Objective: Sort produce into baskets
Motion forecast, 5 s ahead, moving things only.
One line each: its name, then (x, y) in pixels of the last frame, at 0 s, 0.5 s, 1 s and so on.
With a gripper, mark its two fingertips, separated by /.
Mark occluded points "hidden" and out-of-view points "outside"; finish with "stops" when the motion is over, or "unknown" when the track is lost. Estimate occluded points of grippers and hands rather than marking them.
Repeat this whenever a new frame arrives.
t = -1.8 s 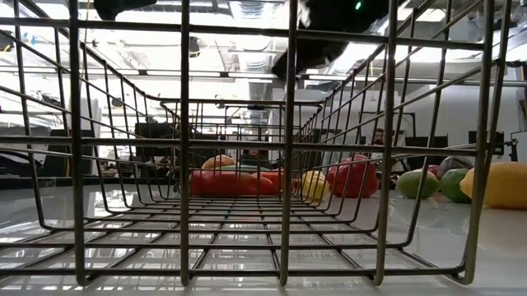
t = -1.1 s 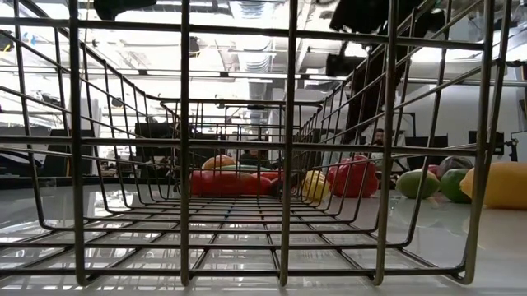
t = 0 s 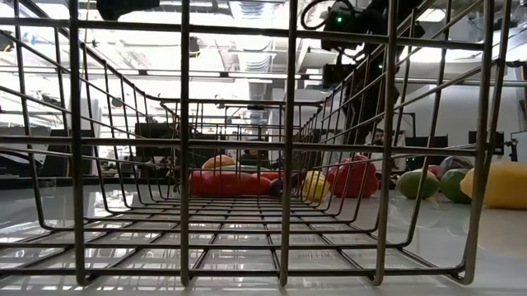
red bell pepper: (352, 177) (352, 177) (329, 120) (293, 93) (277, 148) (275, 157) stops
green lime: (417, 184) (417, 184) (417, 184) (417, 184) (417, 184) (417, 184) (414, 180) (384, 139) (321, 50) (251, 173) (177, 181)
robot's right gripper: (346, 147)/(342, 144) (361, 195)/(352, 186) (341, 129)/(341, 128) (264, 71)/(272, 87) (317, 89)/(321, 93) (410, 172)/(406, 161) (415, 188)/(413, 181) (375, 139)/(375, 136) (308, 10)/(306, 29) (329, 50)/(321, 72) (420, 127)/(418, 124)

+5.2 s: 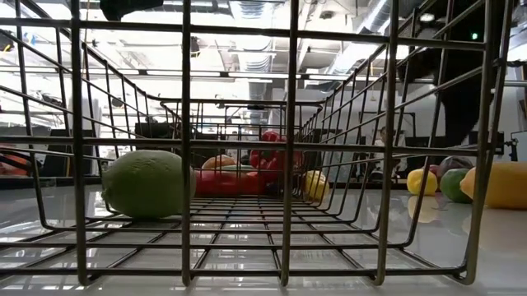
green lime: (148, 184) (144, 184) (139, 184) (134, 183) (135, 184) (135, 184) (135, 184) (135, 184) (135, 184) (131, 184) (126, 184)
dark green lime: (459, 186) (423, 140) (386, 94) (350, 48) (294, 95) (237, 142) (192, 180) (192, 180) (192, 180) hidden hidden
large orange-yellow lemon: (501, 185) (501, 185) (501, 185) (501, 185) (501, 185) (501, 185) (489, 171) (430, 99) hidden (225, 176) (214, 179)
robot's right gripper: (446, 152)/(450, 147) (454, 190)/(466, 185) (429, 178)/(434, 178) (336, 39)/(338, 58) (307, 22)/(308, 56) (471, 144)/(458, 143) (506, 197)/(486, 187) (454, 139)/(445, 141) outside outside/(299, 22) (449, 122)/(434, 112)

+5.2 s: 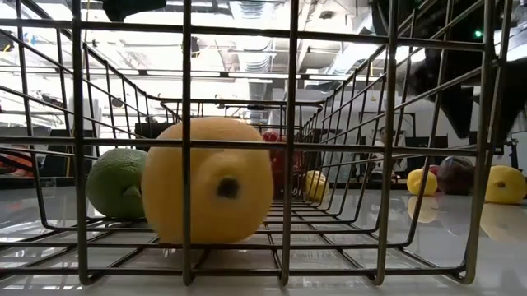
yellow lemon: (503, 184) (503, 184) (487, 179) (414, 152) (341, 124) hidden hidden hidden hidden hidden hidden
small yellow lemon: (422, 183) (422, 183) (422, 183) (422, 183) (422, 183) (422, 183) (422, 183) (422, 183) (425, 175) (381, 112) (293, 53)
robot's right gripper: (501, 146)/(465, 137) outside/(475, 167) (522, 180)/(482, 172) (404, 83)/(397, 90) outside/(298, 30) (374, 86)/(365, 93) (425, 159)/(407, 146) (439, 181)/(410, 169) (435, 186)/(416, 178) (391, 117)/(381, 111) outside/(284, 15)

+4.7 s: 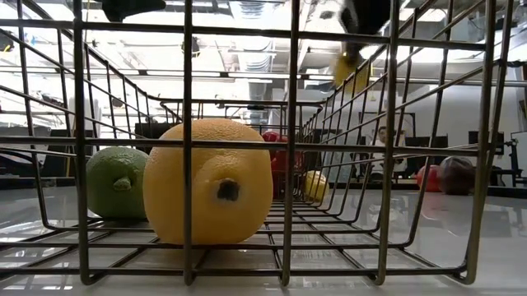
small yellow lemon: (352, 74) (278, 114) (263, 176) stops
red pepper with green stem: hidden hidden hidden hidden hidden hidden hidden hidden hidden (370, 13) (299, 77)
robot's right gripper: (347, 66)/(342, 68) (289, 11)/(286, 32) (360, 110)/(356, 104) (443, 143)/(448, 140) outside/(522, 125) outside outside outside outside outside/(317, 28) (289, 5)/(285, 73)

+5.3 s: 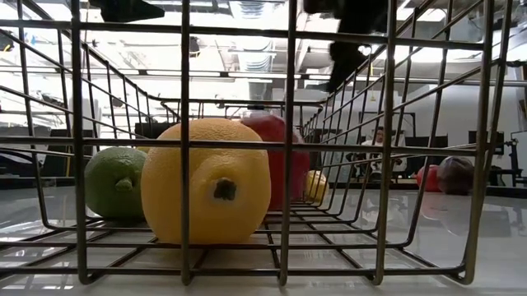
red pepper with green stem: (267, 161) (299, 171) (294, 170) stops
large dark maroon fruit: (456, 175) (456, 175) (456, 175) (455, 175) (449, 176) (442, 176) (477, 176) (500, 177) (506, 177) (509, 177) (512, 177)
robot's right gripper: (334, 60)/(330, 91) (402, 125)/(398, 131) (428, 153)/(436, 140) (443, 157)/(461, 141) (438, 169)/(457, 157) (419, 155)/(436, 153) (424, 151)/(442, 143) (467, 190)/(487, 183) (446, 172)/(466, 164) (492, 157)/(516, 148) (506, 156)/(521, 147)

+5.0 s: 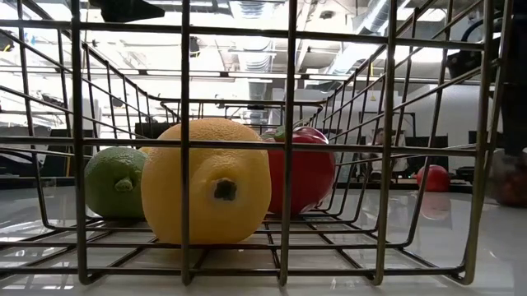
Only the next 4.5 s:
large dark maroon fruit: (512, 177) (514, 177) (515, 178) (484, 177) (453, 177) (453, 177) (460, 177) (480, 178) (462, 159) (375, 74)
robot's right gripper: (506, 156)/(521, 147) (494, 163)/(508, 153) (490, 169)/(516, 159) (504, 199)/(524, 187) (495, 198)/(513, 188) (437, 162)/(466, 159) (425, 169)/(453, 163) (438, 194)/(463, 187) (440, 193)/(460, 187) (343, 81)/(360, 93)

